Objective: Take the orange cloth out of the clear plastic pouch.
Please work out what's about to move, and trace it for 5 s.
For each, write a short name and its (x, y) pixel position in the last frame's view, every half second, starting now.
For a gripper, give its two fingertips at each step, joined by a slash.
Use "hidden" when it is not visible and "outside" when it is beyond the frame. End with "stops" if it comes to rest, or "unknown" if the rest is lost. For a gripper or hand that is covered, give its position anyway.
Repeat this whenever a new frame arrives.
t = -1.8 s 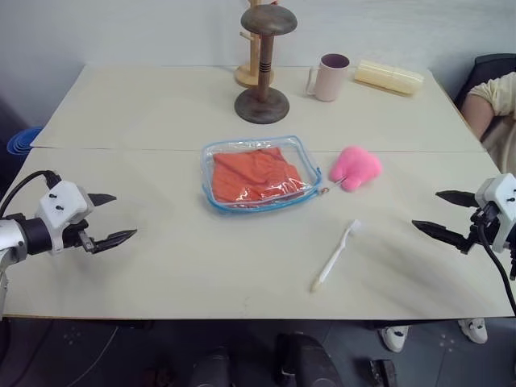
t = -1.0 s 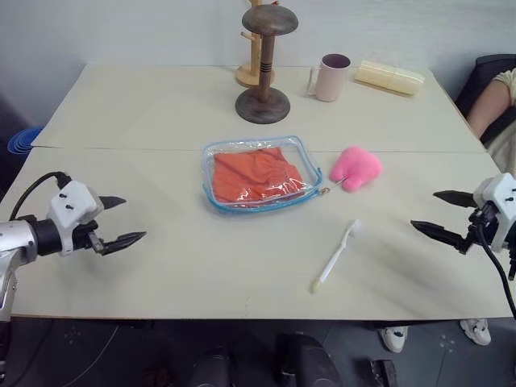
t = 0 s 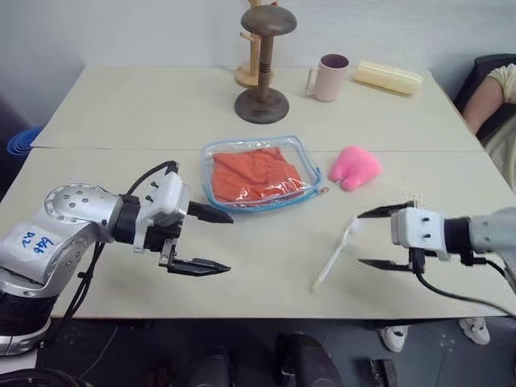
white toothbrush: (335, 254) (332, 255) (333, 252) (364, 242) (451, 239) (467, 240) (473, 242) (477, 245) (479, 246) hidden hidden
clear plastic pouch with blue trim: (260, 174) (261, 174) (265, 174) (269, 174) (265, 175) (253, 175) (257, 173) (258, 171) (265, 184) (272, 190) (278, 193)
orange cloth: (255, 175) (255, 175) (259, 175) (264, 175) (259, 176) (248, 176) (250, 174) (253, 173) (258, 186) (263, 192) (268, 194)
pink plush keychain: (356, 168) (356, 168) (359, 168) (365, 170) (360, 169) (347, 166) (352, 164) (356, 163) (353, 173) (356, 182) (360, 190)
left gripper: (234, 222)/(231, 268) (236, 221)/(235, 268) (238, 217)/(239, 265) (243, 211)/(245, 260) (255, 207)/(256, 256) (234, 203)/(238, 248) (185, 192)/(196, 233) (169, 188)/(183, 230) (199, 198)/(209, 242) (211, 202)/(217, 247) (216, 204)/(221, 250)
right gripper: (356, 216)/(357, 260) (331, 219)/(342, 252) (335, 230)/(344, 249) (378, 241)/(378, 248) (465, 245)/(454, 253) (435, 195)/(419, 219) (334, 168)/(331, 201) (290, 187)/(292, 200) (293, 212)/(292, 218) (307, 205)/(302, 222) (323, 189)/(314, 220)

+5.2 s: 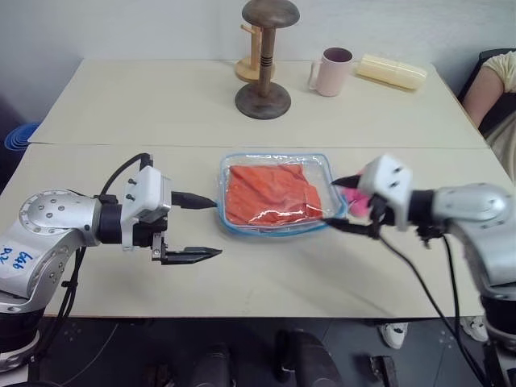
orange cloth: (270, 195) (269, 196) (270, 196) (268, 196) (270, 198) (275, 198) (275, 198) (274, 197) (277, 195) (274, 202) (276, 204)
pink plush keychain: (361, 193) (363, 192) (366, 192) (335, 219) (298, 250) (296, 257) (298, 259) (298, 257) (207, 243) (173, 230) (171, 230)
left gripper: (218, 205)/(223, 251) (225, 199)/(230, 246) (227, 197)/(231, 244) (230, 196)/(233, 243) (240, 195)/(242, 241) (275, 202)/(274, 248) (306, 238)/(297, 277) (293, 244)/(293, 256) (198, 233)/(204, 243) (160, 220)/(171, 231) (142, 194)/(158, 222)
right gripper: (330, 183)/(319, 219) (349, 190)/(350, 202) (367, 192)/(370, 200) (350, 213)/(344, 223) (306, 242)/(305, 265) (313, 219)/(309, 266) (355, 206)/(355, 247) (335, 218)/(339, 225) (343, 221)/(347, 226) (343, 224)/(346, 232) (366, 230)/(357, 263)

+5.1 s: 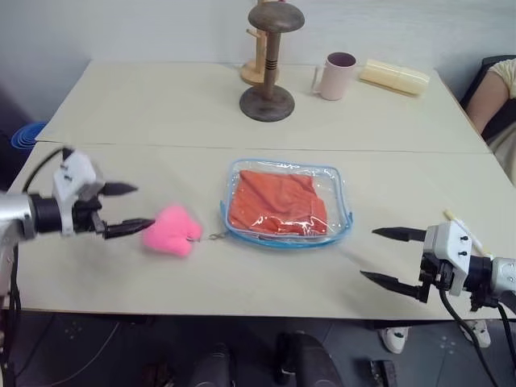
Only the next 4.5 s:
clear plastic pouch with blue trim: (286, 203) (291, 201) (294, 199) (299, 199) (303, 198) (304, 197) (304, 196) (295, 192) (279, 196) (281, 206)
orange cloth: (277, 204) (282, 202) (286, 200) (290, 201) (294, 202) (297, 203) (303, 203) (345, 233) (393, 242) (385, 207)
pink plush keychain: (172, 231) (175, 234) (179, 234) (189, 234) (198, 233) (207, 233) (216, 233) (220, 237) (209, 251) (204, 259)
left gripper: (139, 189)/(156, 221) (215, 197)/(220, 221) (265, 221)/(265, 227) (273, 212)/(274, 218) (281, 203)/(284, 209) (288, 197)/(292, 203) (295, 190)/(298, 196) (278, 196)/(282, 201) (255, 210)/(258, 219) (256, 216)/(259, 233)
right gripper: (372, 231)/(360, 271) (350, 235)/(335, 275) (338, 232)/(320, 270) (332, 220)/(312, 251) (325, 209)/(303, 232) (316, 207)/(301, 224) (306, 205)/(304, 213) (348, 236)/(351, 240) (398, 244)/(400, 248) (387, 210)/(390, 214)

